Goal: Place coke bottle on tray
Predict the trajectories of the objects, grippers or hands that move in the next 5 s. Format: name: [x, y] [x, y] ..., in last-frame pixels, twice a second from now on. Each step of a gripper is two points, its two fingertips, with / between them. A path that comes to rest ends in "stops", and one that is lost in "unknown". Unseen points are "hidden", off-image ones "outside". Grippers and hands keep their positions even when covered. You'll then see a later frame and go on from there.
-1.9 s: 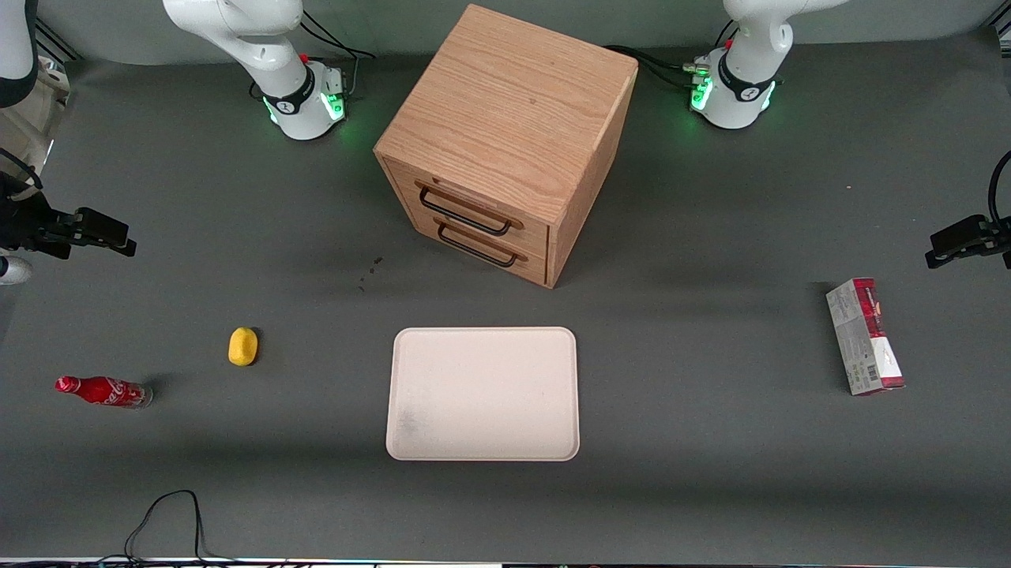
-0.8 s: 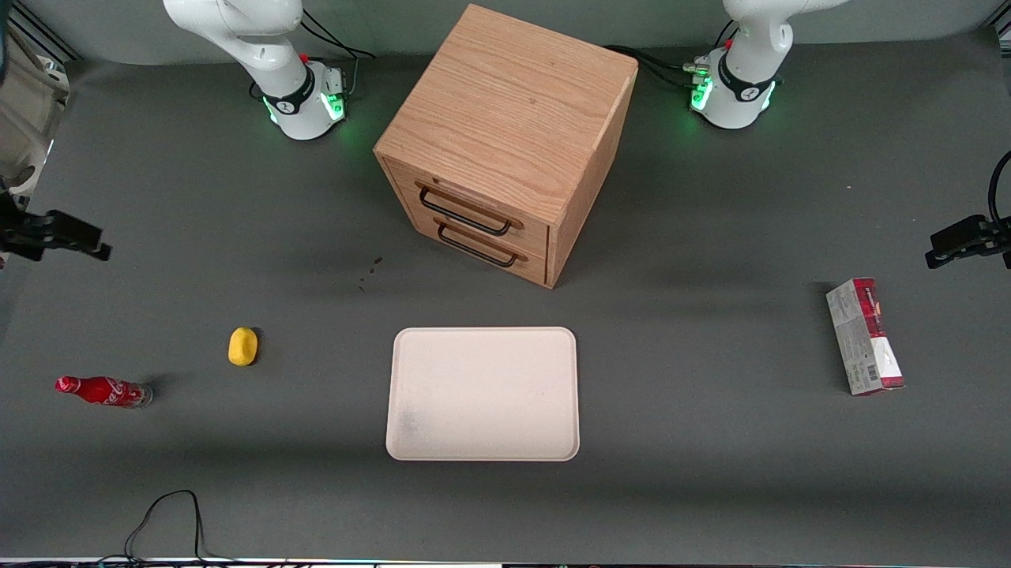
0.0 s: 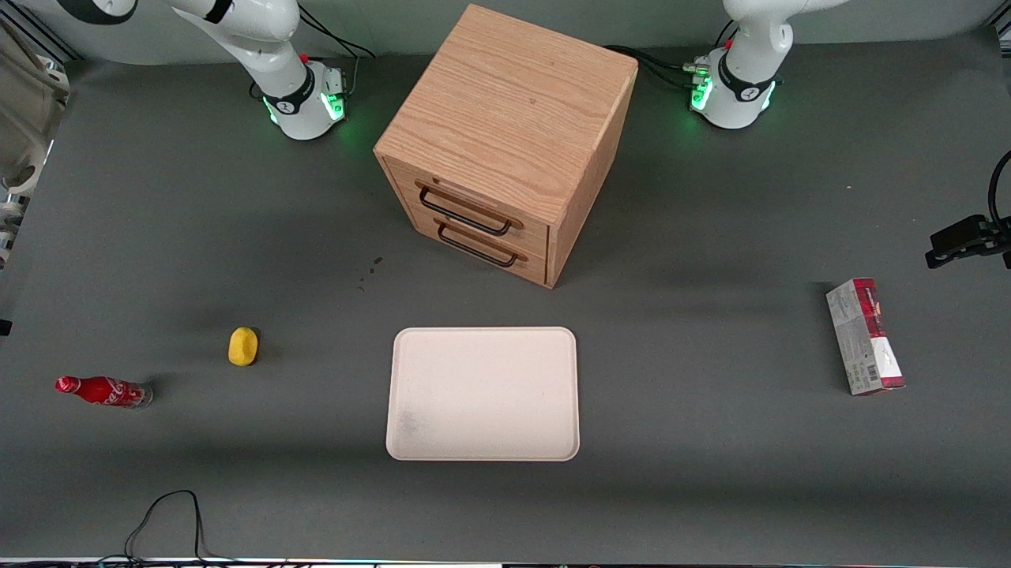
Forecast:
red coke bottle: [106, 390] [106, 390] [106, 390] [106, 390] [106, 390] [106, 390] [97, 387] [87, 384] [27, 343] [6, 307] [125, 314]
gripper: outside/[8, 330] outside/[7, 359] [0, 380]/[54, 374] [19, 386]/[69, 382] [47, 390]/[94, 386] [54, 389]/[99, 384] [73, 389]/[88, 386] [57, 384]/[73, 381] outside outside [68, 313]/[92, 304]

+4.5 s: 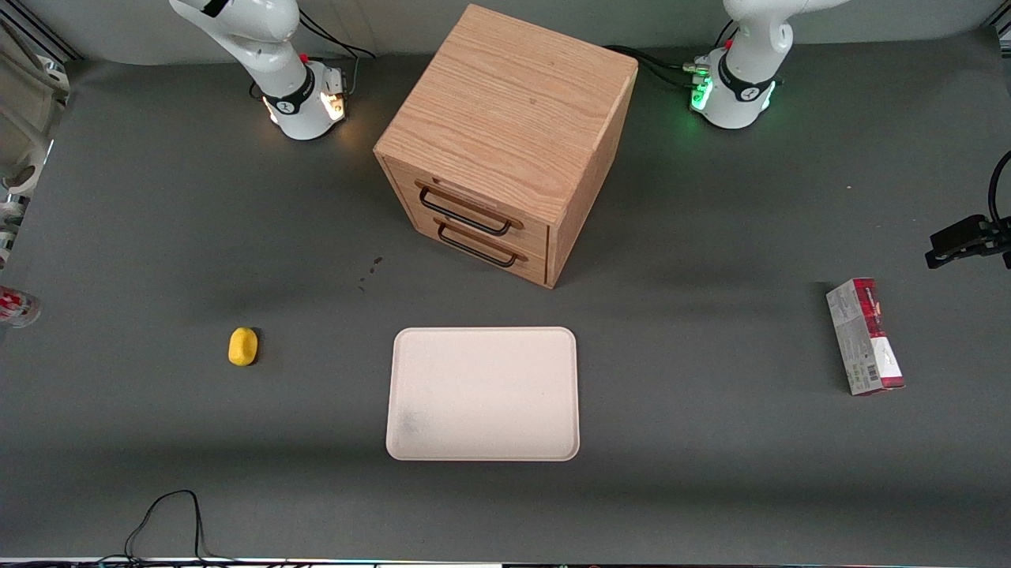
red coke bottle: [5, 305] [134, 315] [263, 325] [370, 345] [392, 391] [404, 409] stops
gripper: outside [82, 315]/[106, 306] [277, 323]/[298, 317] [337, 329]/[358, 322] [368, 390]/[386, 385] [384, 404]/[401, 399] [386, 405]/[406, 400] [353, 392]/[404, 378] [288, 320]/[347, 309] [171, 270]/[234, 269] [98, 257]/[158, 253]

